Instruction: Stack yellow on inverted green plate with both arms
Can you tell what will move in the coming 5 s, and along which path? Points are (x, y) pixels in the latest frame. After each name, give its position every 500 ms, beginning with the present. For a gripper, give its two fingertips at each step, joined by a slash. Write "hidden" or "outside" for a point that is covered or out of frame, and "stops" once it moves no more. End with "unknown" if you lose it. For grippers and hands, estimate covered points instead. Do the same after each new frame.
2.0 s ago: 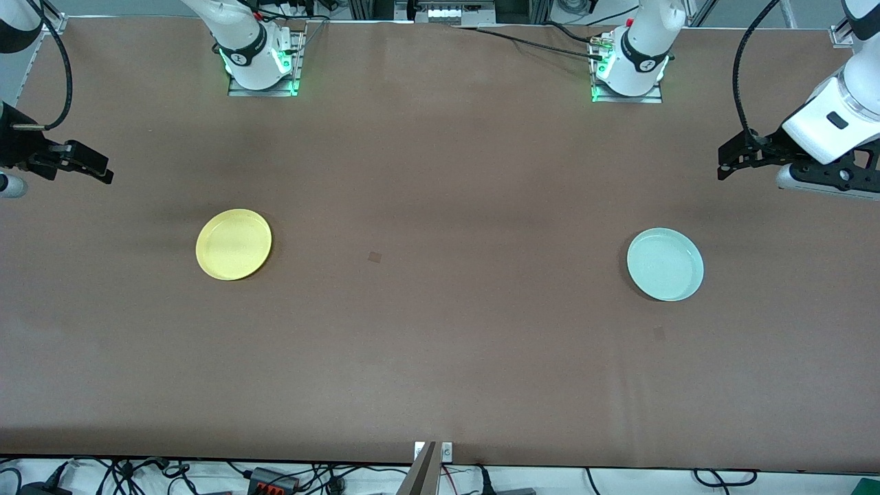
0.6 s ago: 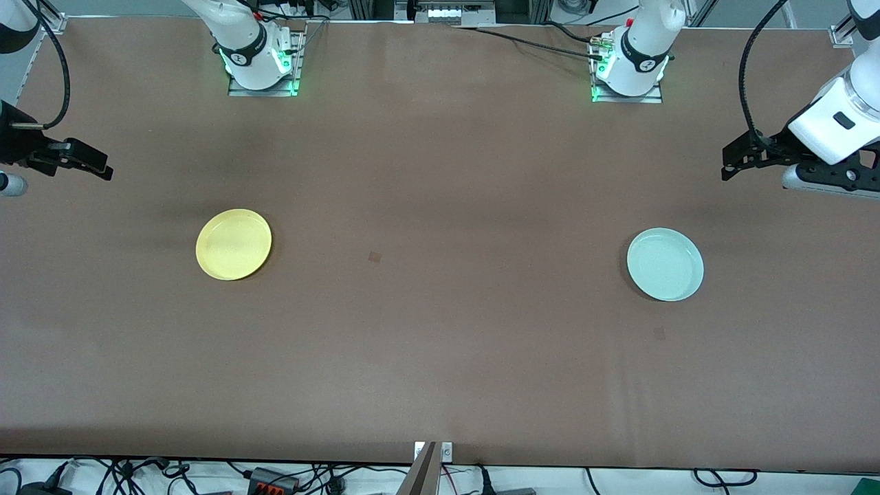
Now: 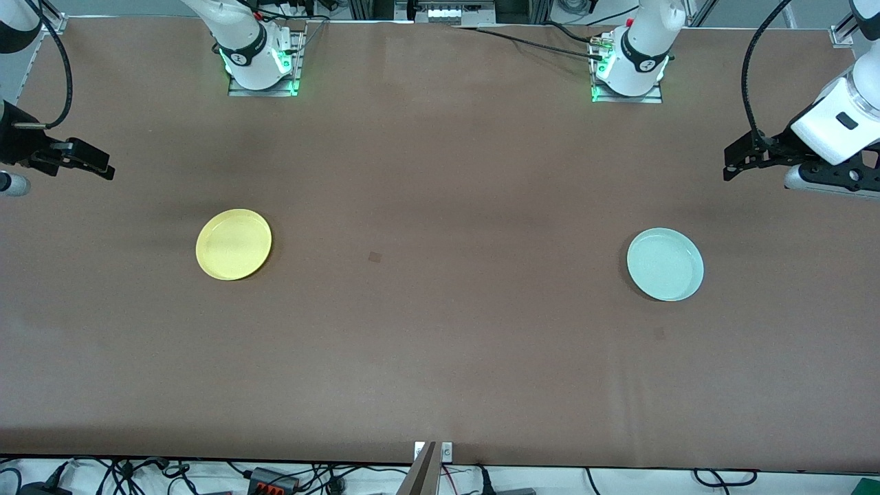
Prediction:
pale green plate: (665, 264) (665, 264) (665, 264) (665, 264) (665, 264) (665, 264) (665, 264) (665, 268) (666, 273) (667, 278) (634, 278)
robot's left gripper: (726, 176)/(782, 184) (727, 178)/(782, 185) (737, 206)/(790, 211) (744, 243)/(791, 243) (700, 273)/(738, 272) (687, 268)/(722, 271) (686, 266)/(708, 269) (693, 267)/(696, 268) (703, 275)/(704, 275) (715, 283)/(716, 284) (675, 273)/(676, 273)
robot's right gripper: (58, 171)/(109, 175) (59, 172)/(110, 175) (68, 172)/(120, 173) (76, 163)/(128, 164) (90, 173)/(139, 174) (104, 183)/(151, 184) (133, 203)/(176, 204) (157, 218)/(195, 220) (171, 229)/(206, 232) (175, 233)/(209, 236) (184, 233)/(210, 236)

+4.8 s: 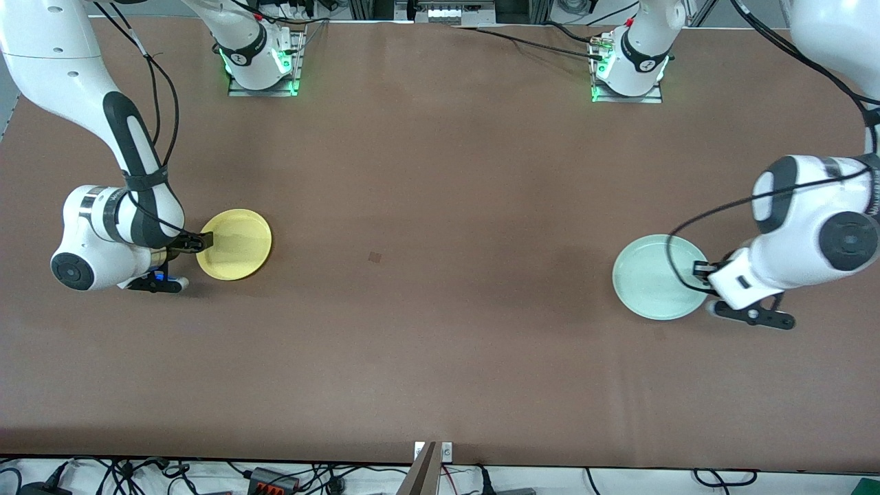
yellow plate: (234, 245) (234, 245) (234, 245) (234, 245) (228, 247) (230, 250) (234, 252) (237, 254) (265, 256) (356, 264) (440, 275)
pale green plate: (660, 276) (605, 281) (588, 280) (570, 279) (565, 277) (561, 276) (545, 277) (522, 277) (505, 278) stops
robot's left gripper: (707, 281)/(708, 282) (645, 275)/(646, 275) (615, 265)/(616, 265) (588, 259)/(589, 258) (583, 254)/(584, 253) (574, 253)/(577, 251) (517, 262)/(545, 252) (468, 260)/(507, 247) (541, 274)/(586, 266) (625, 268)/(675, 271) (681, 229)/(736, 232)
robot's right gripper: (181, 233)/(209, 235) (187, 236)/(211, 239) (198, 235)/(204, 235) (200, 235)/(201, 235) (190, 238)/(191, 238) (194, 236)/(195, 236) (193, 238)/(194, 238) (191, 239)/(192, 239) (221, 241)/(222, 242) (322, 245)/(323, 245) (405, 252)/(406, 253)

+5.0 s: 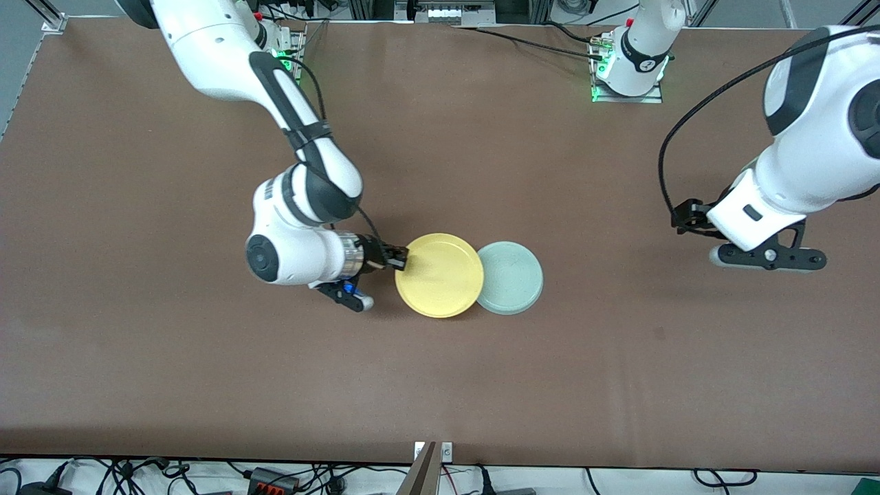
yellow plate: (439, 275) (473, 273) (496, 274) (503, 274) stops
robot's left gripper: (679, 230)/(734, 233) (691, 221)/(742, 228) (726, 190)/(782, 199) (726, 186)/(782, 194) (720, 183)/(776, 192) stops
robot's right gripper: (402, 251)/(403, 252) (449, 248)/(450, 248) (468, 249)/(469, 249) (472, 248)/(473, 248) (474, 250)/(475, 250) (478, 247)/(479, 248) (478, 246)/(481, 248) (456, 250)/(480, 263) (348, 262)/(387, 274) (211, 273)/(248, 289) (120, 275)/(166, 285)

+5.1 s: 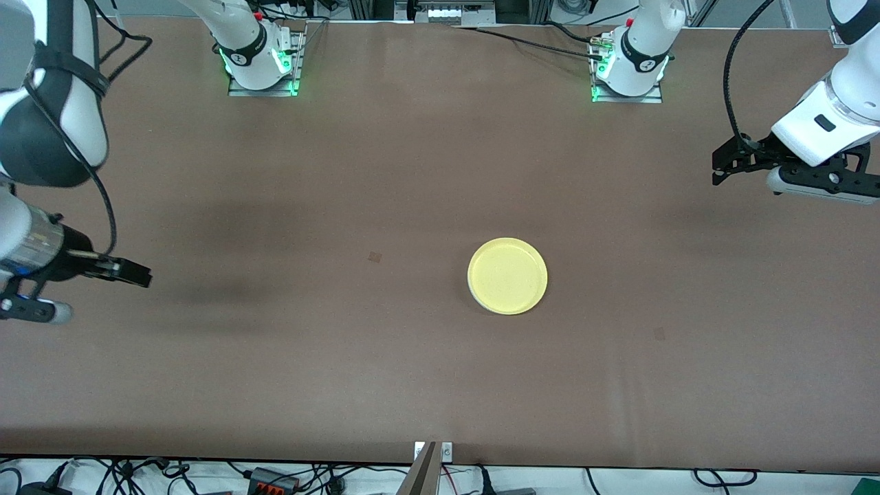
robot's right gripper: (98, 272)/(147, 281) (6, 233)/(62, 242) (19, 215)/(74, 222) (39, 189)/(92, 195) (47, 183)/(99, 189) (43, 179)/(97, 184) (56, 180)/(110, 183) stops

